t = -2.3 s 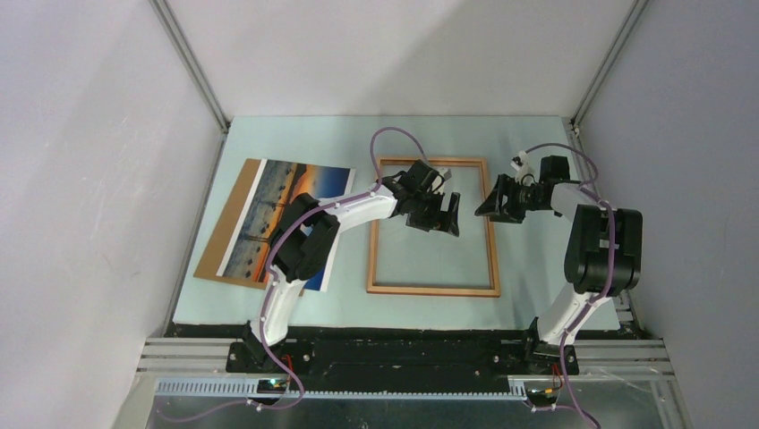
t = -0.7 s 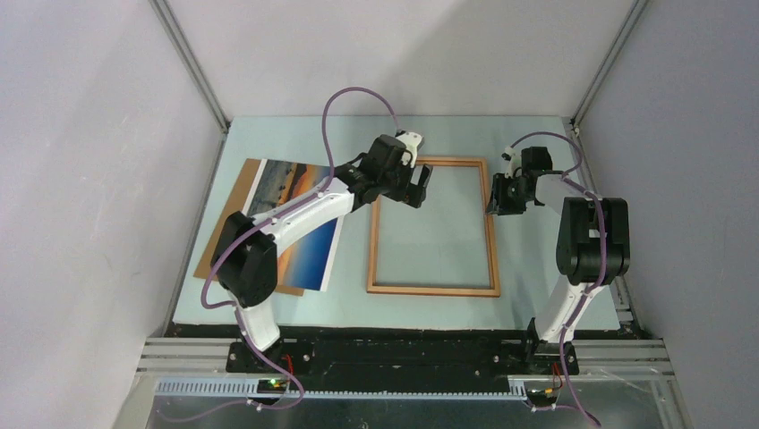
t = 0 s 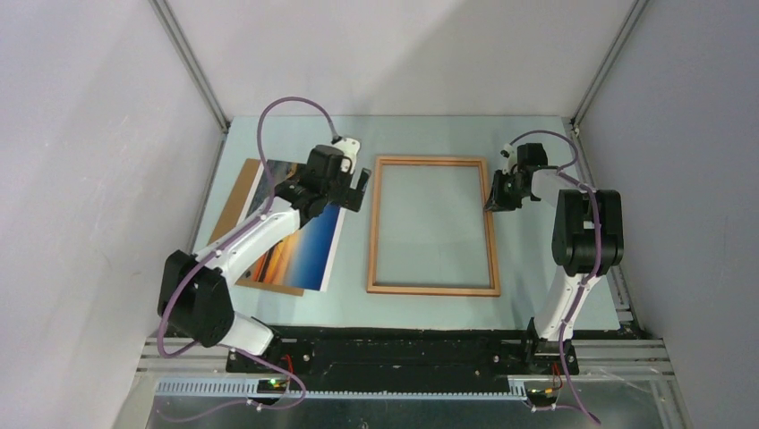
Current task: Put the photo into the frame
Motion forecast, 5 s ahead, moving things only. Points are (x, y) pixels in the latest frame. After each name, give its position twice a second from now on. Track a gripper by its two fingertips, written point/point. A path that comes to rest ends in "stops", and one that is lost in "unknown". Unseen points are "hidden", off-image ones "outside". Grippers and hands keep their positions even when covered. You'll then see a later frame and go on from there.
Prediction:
sunset photo: (291, 223) (291, 223) (291, 223) (291, 223) (291, 223) (291, 223) (291, 223) (291, 222) (291, 222) (293, 220) (322, 194)
robot's left gripper: (326, 184)/(358, 195) (276, 199)/(309, 206) (242, 213)/(275, 213) (230, 227)/(260, 219) (235, 230)/(263, 219) (236, 229)/(264, 218) (238, 229)/(265, 217) (238, 229)/(265, 218) (239, 229)/(265, 218) (238, 230)/(265, 218) (240, 184)/(274, 180)
robot's right gripper: (487, 209)/(491, 209) (502, 208)/(506, 208) (490, 193)/(510, 197) (412, 170)/(433, 167) (358, 202)/(375, 202) (348, 205)/(363, 209) (338, 205)/(350, 212) (331, 204)/(341, 212) (331, 207)/(335, 211) (340, 211)/(340, 211) (356, 182)/(356, 182)

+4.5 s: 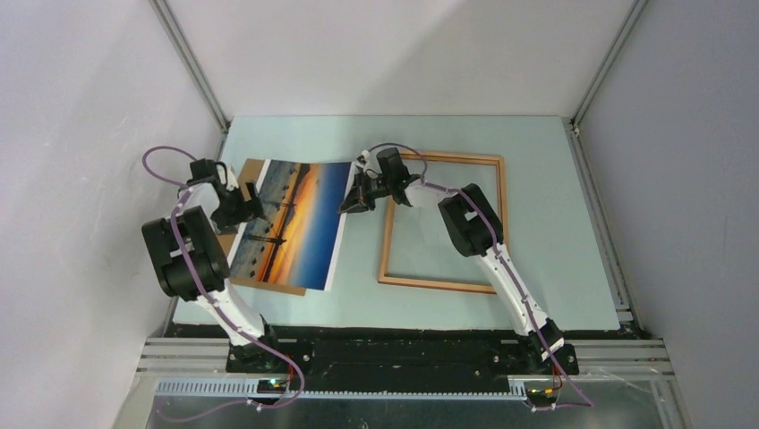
sunset photo: (292, 222) (321, 195) (338, 188) (356, 180) (370, 175) (373, 175) (377, 175) (381, 175) (381, 172) (382, 161) (388, 147)
robot's left gripper: (238, 230)/(266, 218) (236, 187)/(270, 182) (323, 154)/(359, 166) (359, 173)/(390, 192) (368, 167)/(393, 189) (379, 167)/(394, 183) (389, 171)/(395, 178) (394, 174)/(394, 174) (398, 163)/(398, 163) (386, 153)/(386, 153) (378, 135)/(378, 135)
robot's right gripper: (339, 211)/(339, 211) (356, 183)/(356, 183) (369, 174)/(369, 174) (390, 161)/(390, 161) (395, 165)/(395, 165) (399, 165)/(399, 165) (401, 165)/(401, 165) (403, 163)/(405, 166) (425, 142)/(441, 160) (468, 131)/(486, 146) (498, 143)/(517, 157)

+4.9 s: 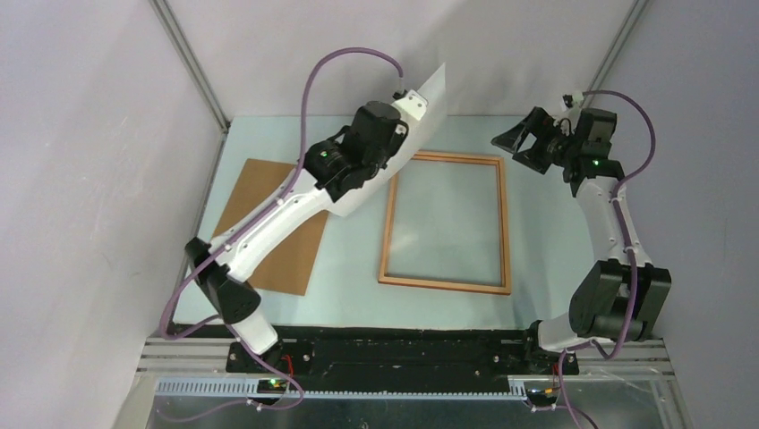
sunset photo: (387, 148) (397, 141) (415, 150) (438, 171) (462, 191) (462, 202) (455, 211) (448, 219) (444, 219) (440, 217) (437, 214)
robot's left gripper: (379, 138)/(379, 138) (378, 134)/(378, 134) (410, 153)/(410, 153) (450, 161)/(450, 161) (469, 161)/(469, 161) (495, 146)/(495, 146) (460, 169)/(460, 169) (416, 198)/(416, 198) (407, 199)/(407, 199) (403, 198)/(403, 198) (401, 192)/(401, 192)
robot's right gripper: (494, 141)/(513, 155) (512, 149)/(535, 161) (537, 150)/(561, 163) (536, 165)/(552, 178) (531, 178)/(541, 189) (552, 177)/(562, 191) (558, 178)/(568, 192) (557, 178)/(567, 193) (557, 181)/(569, 196) stops

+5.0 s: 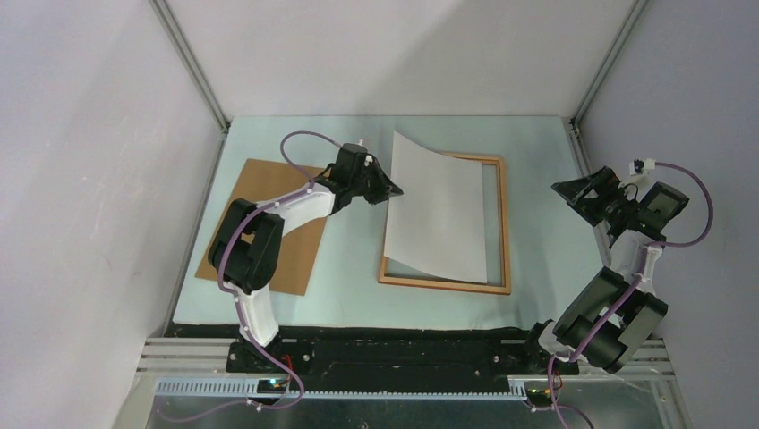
robot's left gripper: (401, 192)/(401, 192) (400, 194)/(400, 194) (408, 193)/(408, 193) (411, 197)/(411, 197) (406, 199)/(406, 199) (405, 209)/(405, 209) (408, 205)/(408, 205) (409, 207)/(409, 207) stops

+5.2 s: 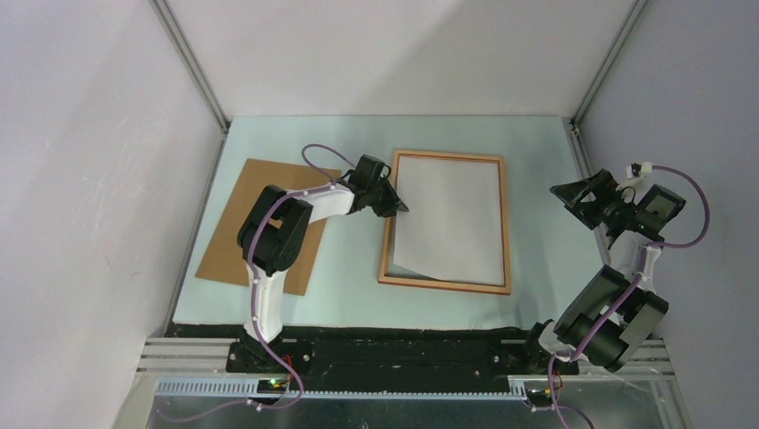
robot's left gripper: (405, 211)/(407, 210) (403, 211)/(408, 208) (397, 213)/(415, 200) (388, 208)/(412, 194) (376, 191)/(403, 181) (331, 159)/(362, 153) (270, 159)/(306, 156) (216, 185)/(255, 181) (190, 219)/(227, 209) (199, 229)/(231, 222) (205, 225)/(235, 219)
robot's right gripper: (553, 188)/(566, 203) (553, 188)/(566, 203) (553, 188)/(566, 203) (553, 188)/(566, 203) (549, 184)/(567, 196) (500, 185)/(531, 179) (461, 194)/(490, 175) (408, 201)/(429, 172) (344, 217)/(361, 190) (326, 228)/(345, 211) (325, 228)/(346, 222)

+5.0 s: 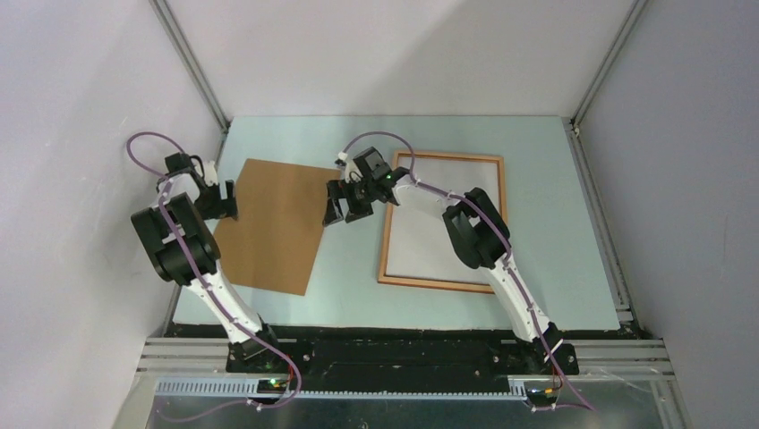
brown backing board: (272, 224) (272, 224) (276, 225) (286, 227) (296, 226) (304, 221) (308, 212) (312, 204) (318, 198) (323, 197) (326, 196)
robot's left gripper: (206, 225)/(236, 219) (214, 226)/(242, 221) (221, 227)/(248, 225) (234, 233)/(260, 230) (242, 238)/(268, 236) (250, 228)/(275, 226) (252, 216)/(277, 213) (261, 193)/(286, 192) (284, 185)/(308, 189) (288, 179)/(303, 181) (299, 174)/(304, 174)
robot's right gripper: (325, 225)/(345, 221) (320, 218)/(339, 221) (320, 218)/(338, 224) (324, 219)/(342, 226) (335, 215)/(349, 224) (344, 212)/(360, 220) (346, 216)/(364, 221) (345, 218)/(363, 221) stops

